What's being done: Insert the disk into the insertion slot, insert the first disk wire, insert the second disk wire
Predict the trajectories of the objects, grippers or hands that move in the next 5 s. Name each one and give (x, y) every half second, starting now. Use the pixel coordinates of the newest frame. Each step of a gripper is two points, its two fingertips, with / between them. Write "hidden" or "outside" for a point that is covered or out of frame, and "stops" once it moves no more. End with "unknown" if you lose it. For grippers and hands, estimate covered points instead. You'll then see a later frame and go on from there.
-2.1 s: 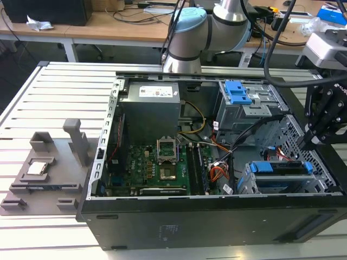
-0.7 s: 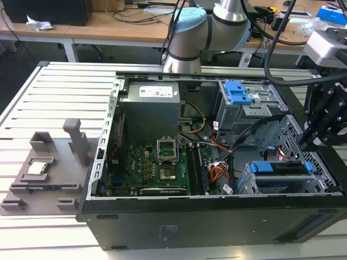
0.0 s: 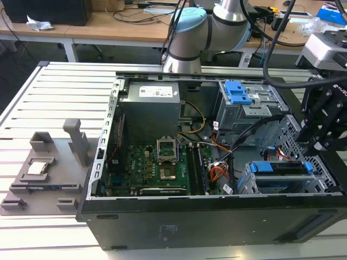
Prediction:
gripper: (303, 139)/(310, 151) (293, 141)/(300, 153) (280, 143)/(287, 153) (275, 142)/(282, 152) (273, 144)/(279, 153) (272, 147)/(278, 156) (272, 147)/(278, 156) (274, 151)/(275, 153) (275, 152)/(276, 154) (277, 155)/(278, 157) (280, 156)/(281, 158)

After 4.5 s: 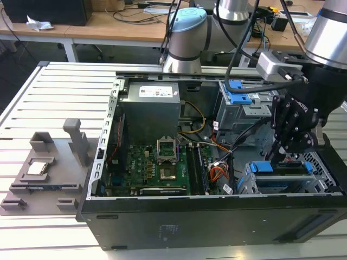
gripper: (277, 155)/(278, 157) (280, 156)/(281, 158) (282, 156)/(283, 158) (284, 156)/(285, 158) (286, 157)/(287, 159) (287, 158)/(288, 160) (287, 159)/(288, 161) (287, 160)/(288, 162) (286, 161)/(287, 163) (286, 161)/(287, 163) (286, 158)/(289, 163)

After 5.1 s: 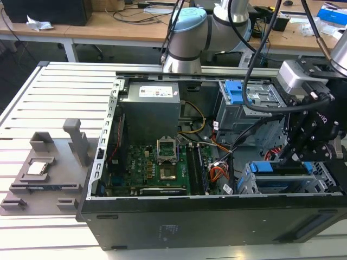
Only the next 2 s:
gripper: (287, 156)/(290, 162) (292, 152)/(293, 154) (298, 144)/(298, 145) (303, 138)/(303, 138) (303, 138)/(303, 138)

